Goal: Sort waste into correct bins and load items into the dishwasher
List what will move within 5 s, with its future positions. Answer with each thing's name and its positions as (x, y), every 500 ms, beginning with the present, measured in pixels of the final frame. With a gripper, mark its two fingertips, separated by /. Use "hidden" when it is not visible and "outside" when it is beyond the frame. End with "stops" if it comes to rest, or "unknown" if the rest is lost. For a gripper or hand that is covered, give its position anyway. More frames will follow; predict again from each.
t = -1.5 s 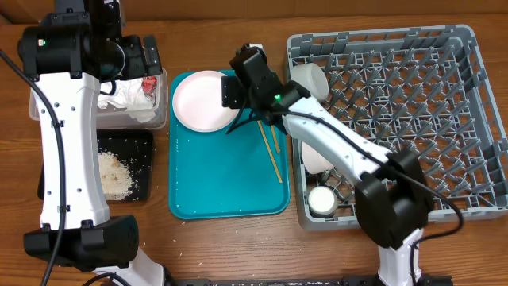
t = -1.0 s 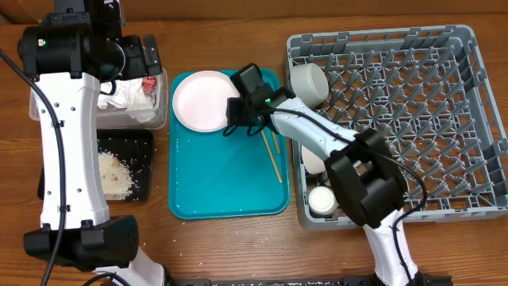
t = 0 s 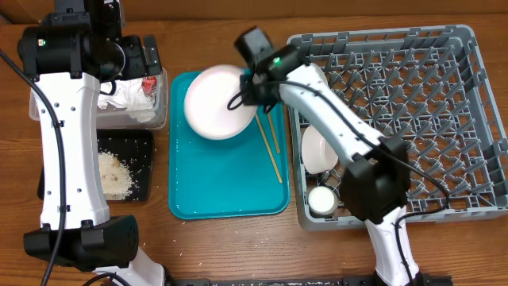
pink plate: (221, 102) (276, 87) (331, 72) (359, 71) stops
wooden chopstick: (269, 114) (269, 114) (269, 114) (269, 114) (269, 114) (269, 114) (269, 114) (271, 114) (266, 123) (261, 129) (261, 129)
wooden chopstick: (266, 142) (266, 142) (266, 142) (266, 142) (266, 142) (266, 142) (266, 142) (263, 143) (265, 149) (266, 154) (265, 154)
robot's right gripper: (259, 96)/(259, 96) (390, 44)/(391, 44) (407, 61)/(407, 61) (370, 62)/(402, 61) (328, 43)/(375, 41) (251, 115)/(277, 103) (258, 137)/(276, 126) (263, 152)/(275, 144) (270, 156)/(274, 153) (257, 134)/(265, 129) (255, 129)/(268, 121)

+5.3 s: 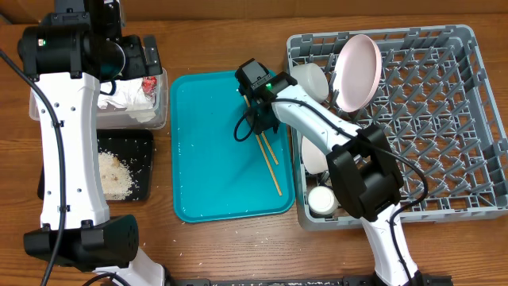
wooden chopstick: (261, 129) (261, 129) (265, 126) (265, 100) (284, 79) (349, 133) (352, 161) (345, 166) stops
wooden chopstick: (264, 155) (264, 155) (264, 155) (264, 155) (264, 155) (264, 155) (264, 155) (264, 155) (264, 155) (264, 155) (261, 139)
robot's right gripper: (258, 124)/(272, 116) (259, 126)/(273, 118) (270, 134)/(270, 134) (265, 95)/(265, 95) (295, 71)/(295, 71) (350, 133)/(350, 133) (351, 153)/(368, 154) (303, 114)/(323, 110) (255, 141)/(271, 133) (261, 155)/(270, 149) (268, 155)/(268, 155)

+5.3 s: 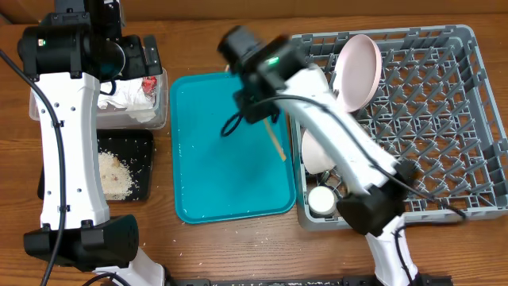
wooden chopstick: (256, 114) (346, 95) (350, 116) (353, 136) (356, 156) stops
robot's left gripper: (111, 72)/(157, 61) (111, 72)/(157, 61) (111, 72)/(157, 61) (111, 72)/(157, 61) (111, 72)/(157, 61) (111, 72)/(157, 61) (111, 72)/(156, 61) (111, 72)/(156, 61) (111, 72)/(156, 61) (103, 52)/(150, 42) (113, 91)/(163, 93)
robot's right gripper: (264, 106)/(264, 106) (348, 95)/(348, 95) (349, 134)/(377, 132) (320, 88)/(365, 88) (365, 57)/(415, 52) (396, 67)/(454, 56) (367, 158)/(410, 151) (364, 163)/(407, 157) stops

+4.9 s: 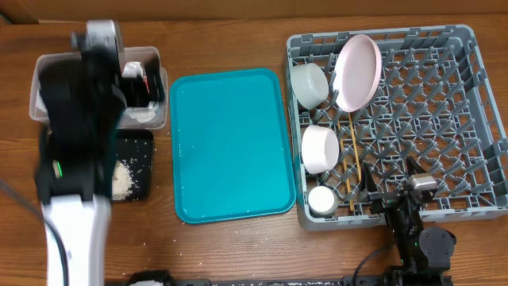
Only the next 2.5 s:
robot's left gripper: (107, 68)/(158, 68) (134, 155)/(178, 157) (138, 167)/(181, 169) stops

